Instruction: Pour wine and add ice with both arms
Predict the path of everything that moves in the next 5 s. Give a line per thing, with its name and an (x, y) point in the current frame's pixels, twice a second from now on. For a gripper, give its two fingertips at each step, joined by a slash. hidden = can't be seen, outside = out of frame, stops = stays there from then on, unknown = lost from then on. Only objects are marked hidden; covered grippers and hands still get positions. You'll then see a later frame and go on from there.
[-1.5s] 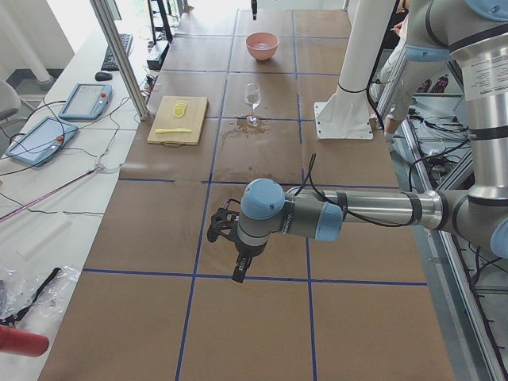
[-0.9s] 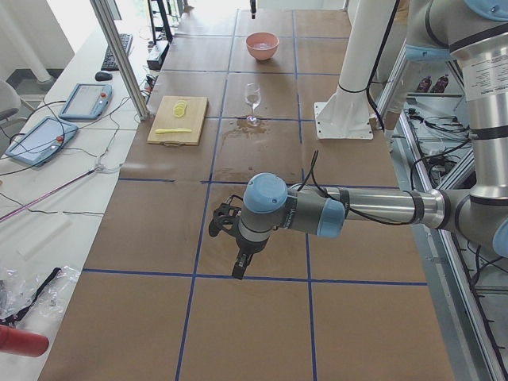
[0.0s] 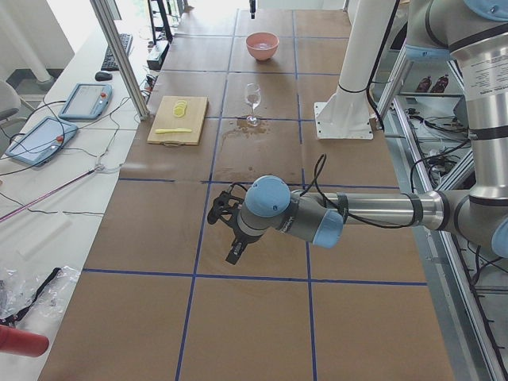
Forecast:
robot's left gripper: (232, 256)/(246, 231) (232, 228)/(245, 205) (233, 201)/(248, 182) (245, 198)/(256, 179) (260, 197)/(267, 178) (273, 203)/(279, 183) (280, 203)/(285, 183) (274, 202)/(279, 184) (273, 201)/(277, 183) (269, 205)/(271, 186) (265, 205)/(267, 187)

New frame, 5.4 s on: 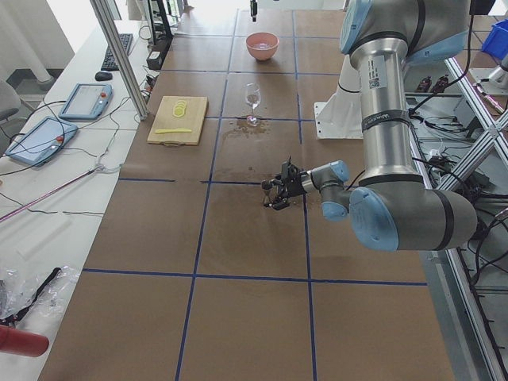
steel jigger: (267, 193) (267, 193) (266, 192) (265, 192) (264, 185) (263, 160) (263, 134) (262, 110) (261, 97) (258, 97) (255, 97)
robot's left gripper: (264, 205)/(266, 187) (265, 205)/(266, 188) (264, 201)/(266, 190) (264, 197)/(264, 193) (261, 194)/(262, 190) (260, 172)/(261, 168) (261, 137)/(263, 134) (259, 114)/(261, 111) (258, 102)/(261, 100) (253, 102)/(256, 101) (252, 100)/(255, 101)

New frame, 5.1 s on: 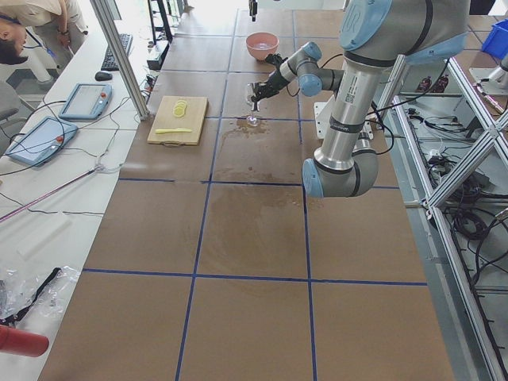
steel jigger: (255, 97) (254, 96) (253, 95) (252, 95) (251, 93) (245, 90) (243, 103) (244, 131) (247, 163) (250, 191) (251, 193)
robot's left gripper: (252, 101)/(255, 102) (253, 98)/(256, 100) (252, 95)/(255, 98) (251, 94)/(254, 97) (250, 94)/(253, 97) (243, 89)/(247, 92) (240, 99)/(244, 101) (241, 127)/(244, 128) (244, 171)/(247, 170) (246, 197)/(249, 194) (246, 201)/(248, 197)

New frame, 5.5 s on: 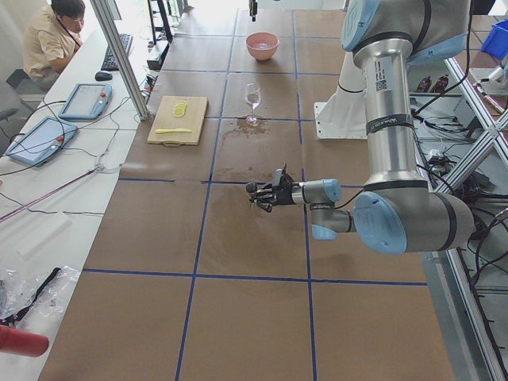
robot's left gripper: (250, 200)/(251, 196) (252, 197)/(254, 193) (254, 194)/(255, 190) (254, 194)/(256, 190) (254, 196)/(257, 188) (257, 198)/(263, 184) (270, 199)/(279, 184) (276, 210)/(285, 196) (270, 231)/(283, 217) (255, 244)/(269, 224) (236, 246)/(248, 222)
robot's right gripper: (254, 22)/(251, 17) (254, 22)/(251, 18) (254, 23)/(252, 18) (254, 23)/(252, 18) (254, 23)/(252, 18) (254, 23)/(252, 18) (254, 23)/(252, 18) (254, 23)/(252, 18) (254, 22)/(252, 17) (257, 29)/(256, 24) (264, 40)/(264, 33)

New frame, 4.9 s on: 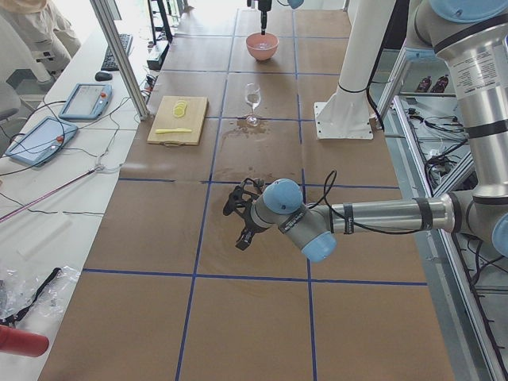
clear ice cube: (262, 47) (262, 47) (262, 47) (261, 44) (260, 40) (259, 39) (254, 53) (255, 64) (255, 75) (255, 85) (253, 95)
robot's left gripper: (240, 242)/(252, 219) (236, 251)/(247, 227) (238, 250)/(249, 226) (241, 251)/(252, 227) (242, 251)/(253, 227) (244, 251)/(256, 227) (245, 251)/(257, 227) (245, 250)/(257, 226) (247, 250)/(259, 226) (252, 251)/(265, 228) (253, 252)/(266, 229)
robot's right gripper: (263, 36)/(262, 30) (263, 46)/(263, 38) (262, 48)/(262, 41) (262, 49)/(262, 44) (262, 46)/(262, 44) (257, 39)/(257, 38) (256, 57)/(257, 57) (261, 78)/(264, 78) (257, 81)/(260, 82) (253, 85)/(256, 85) (247, 83)/(255, 82)

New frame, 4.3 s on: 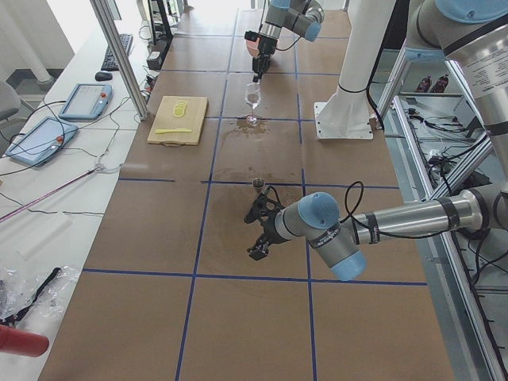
clear ice cube: (256, 82) (254, 91) (252, 100) stops
robot's left gripper: (250, 251)/(263, 227) (253, 251)/(265, 228) (252, 253)/(265, 230) (245, 258)/(257, 234) (222, 267)/(236, 245) (214, 262)/(227, 238) (223, 267)/(236, 242) (219, 276)/(235, 253) (217, 276)/(233, 253) (212, 267)/(229, 245) (220, 259)/(233, 234)
robot's right gripper: (255, 83)/(257, 83) (249, 86)/(256, 86) (243, 68)/(252, 68) (237, 41)/(245, 40) (242, 19)/(246, 16) (253, 18)/(253, 12) (254, 19)/(253, 12) (254, 19)/(252, 13) (254, 21)/(253, 15) stops

